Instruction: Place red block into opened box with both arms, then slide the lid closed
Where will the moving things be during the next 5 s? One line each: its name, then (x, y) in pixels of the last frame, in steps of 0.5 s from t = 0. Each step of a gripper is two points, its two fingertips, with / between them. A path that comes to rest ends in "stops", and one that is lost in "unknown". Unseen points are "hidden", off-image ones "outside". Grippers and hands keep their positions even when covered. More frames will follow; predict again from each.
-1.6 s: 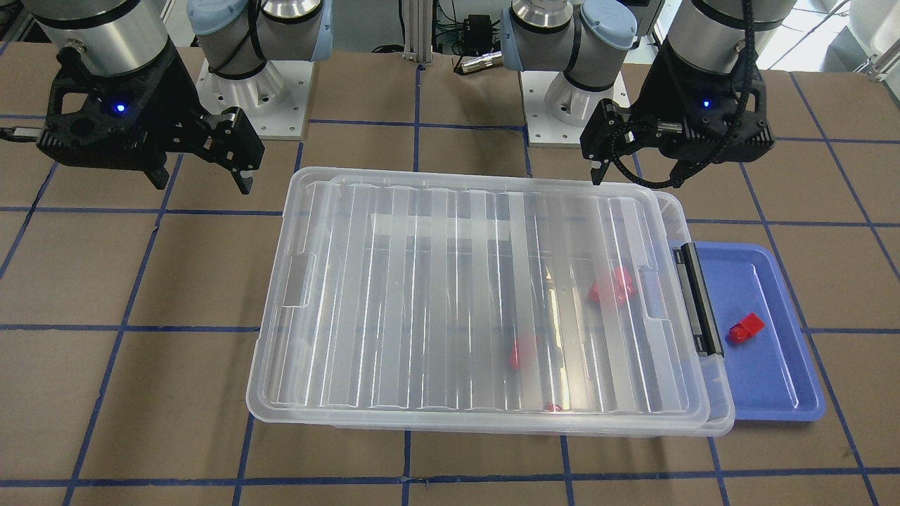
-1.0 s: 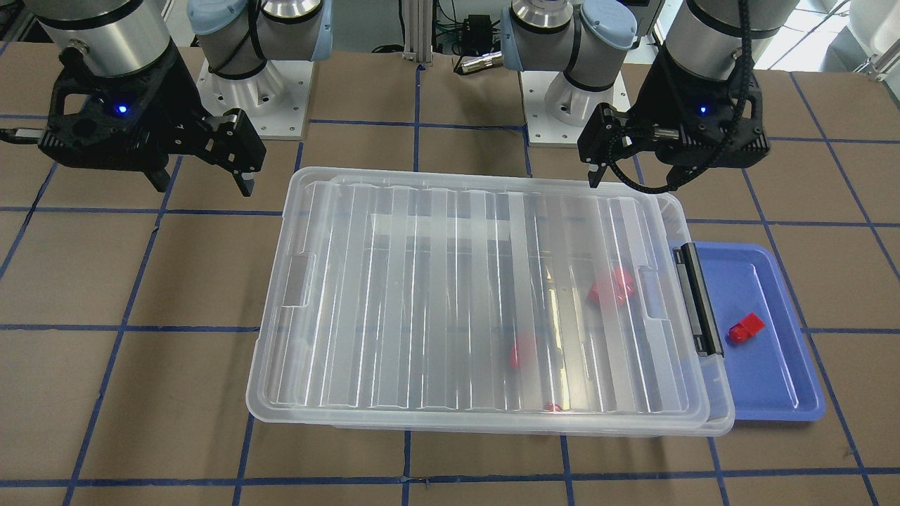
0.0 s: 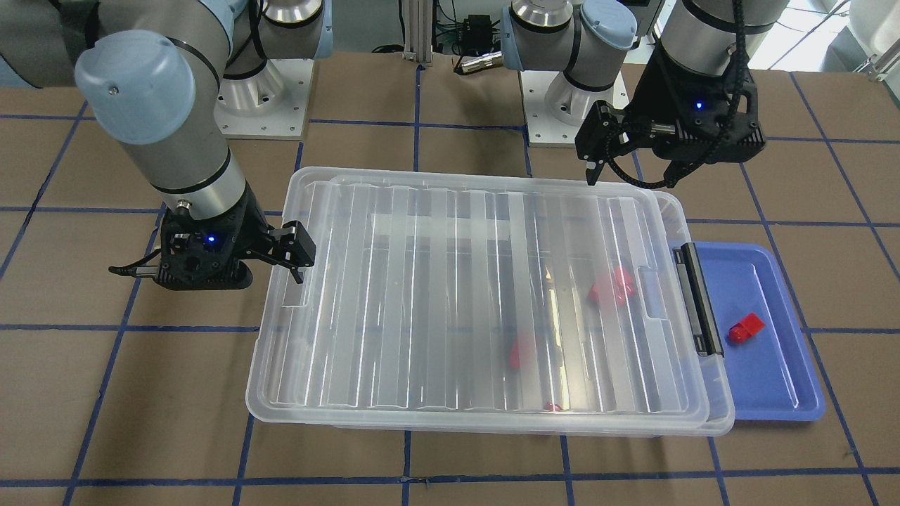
clear plastic lid: (478, 297) (478, 297) (473, 296) (450, 295) (399, 294) (350, 292) stops
robot's left gripper: (663, 185)/(592, 182) (663, 184)/(592, 181) (662, 182)/(591, 179) (664, 180)/(592, 177) (663, 179)/(592, 176) (661, 185)/(591, 181) (690, 196)/(626, 198) (765, 222)/(714, 233) (824, 277)/(773, 280) (820, 318)/(768, 307) (797, 361)/(743, 339)
robot's right gripper: (296, 276)/(231, 278) (301, 274)/(239, 275) (290, 276)/(229, 276) (255, 286)/(191, 283) (197, 294)/(130, 291) (153, 296)/(87, 293) (147, 294)/(79, 291) (194, 251)/(118, 259) (252, 208)/(177, 215) (252, 195)/(178, 200) (252, 194)/(178, 198)

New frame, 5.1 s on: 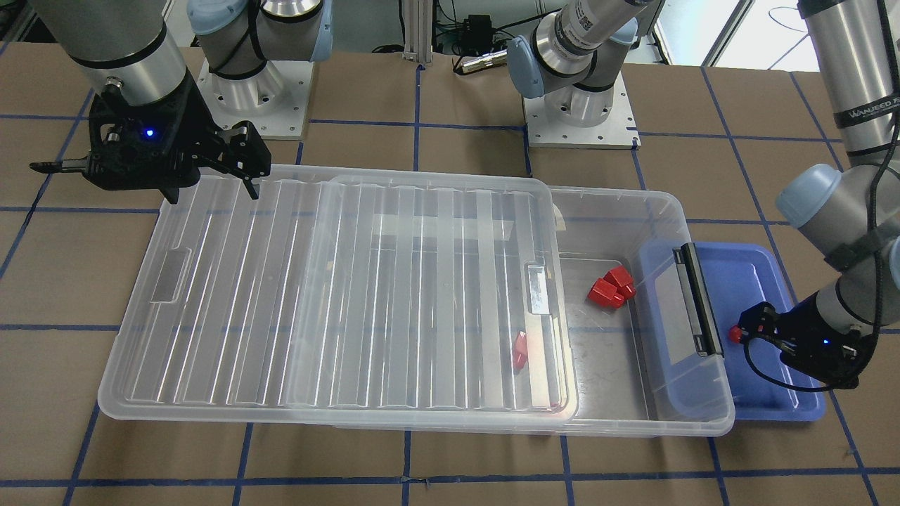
red block: (745, 327) (745, 327) (745, 327) (745, 327) (762, 328) (779, 330) (780, 325) (730, 304) (688, 310) (646, 316) (617, 320)
robot's left gripper: (796, 364)/(742, 341) (779, 349)/(732, 321) (757, 332)/(717, 301) (758, 348)/(719, 318) (746, 347)/(729, 333) (766, 351)/(748, 338) (787, 343)/(764, 330) (727, 313)/(703, 304) (664, 312)/(642, 309) (638, 319)/(616, 320) (623, 324)/(602, 325)

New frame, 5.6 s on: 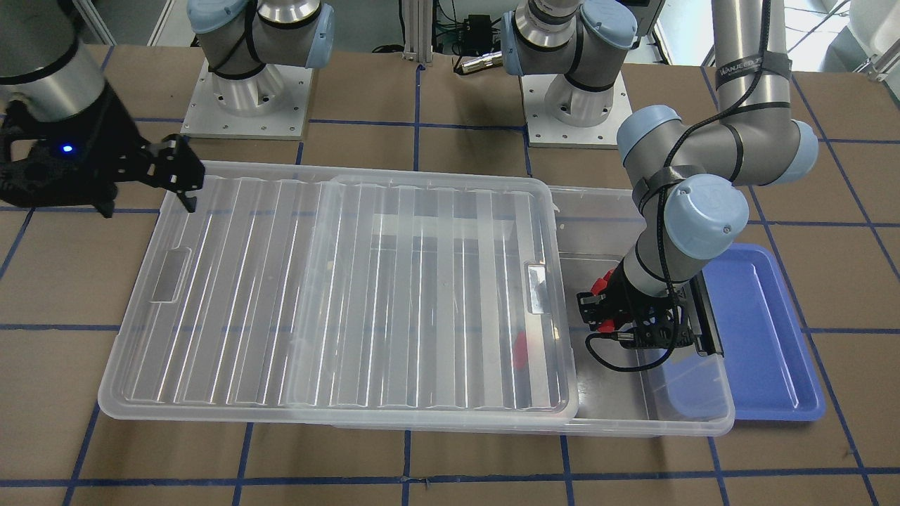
clear plastic lid: (347, 292) (347, 292) (347, 292) (355, 293) (371, 293) (389, 294) (461, 295) (480, 297) (496, 298) stops
red block: (607, 322) (606, 330) (605, 338) stops
robot's left gripper: (611, 326)/(592, 327) (612, 329)/(593, 331) (612, 342)/(593, 344) (640, 329)/(588, 332) (648, 276)/(590, 276) (643, 211)/(575, 207) (644, 169)/(571, 164) (650, 175)/(579, 168) (662, 192)/(593, 188) (665, 194)/(595, 191) (669, 198)/(599, 195)
robot's right gripper: (188, 207)/(112, 212) (94, 222)/(19, 232) (116, 265)/(49, 276) (128, 272)/(63, 283) (149, 277)/(85, 286) (193, 279)/(129, 286) (249, 279)/(186, 287) (279, 279)/(215, 287) (263, 250)/(192, 258) (260, 195)/(180, 201) (263, 198)/(183, 204)

